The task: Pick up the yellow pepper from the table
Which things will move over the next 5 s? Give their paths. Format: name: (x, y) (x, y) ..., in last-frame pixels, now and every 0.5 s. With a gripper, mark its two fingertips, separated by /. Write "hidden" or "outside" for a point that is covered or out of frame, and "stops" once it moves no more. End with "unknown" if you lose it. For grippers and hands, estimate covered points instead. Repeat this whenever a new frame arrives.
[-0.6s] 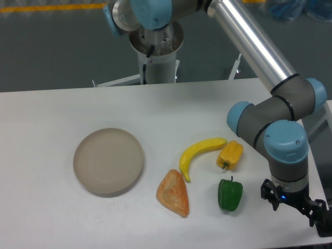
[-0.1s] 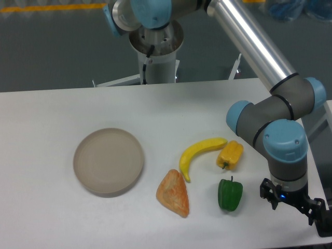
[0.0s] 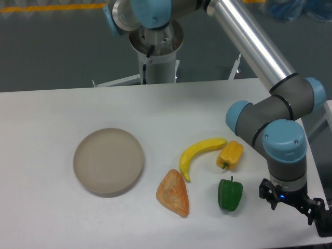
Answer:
yellow bell pepper: (230, 155) (230, 155) (230, 155) (230, 155) (230, 155) (230, 155) (230, 155) (233, 157) (246, 157) stops
gripper: (312, 222)/(277, 207) (296, 201)/(262, 189) (280, 155)/(249, 144) (271, 145)/(244, 133) (252, 147)/(226, 137) (250, 153)/(224, 142) (241, 157)/(222, 148) (240, 157)/(231, 153) (257, 158)/(247, 153) stops

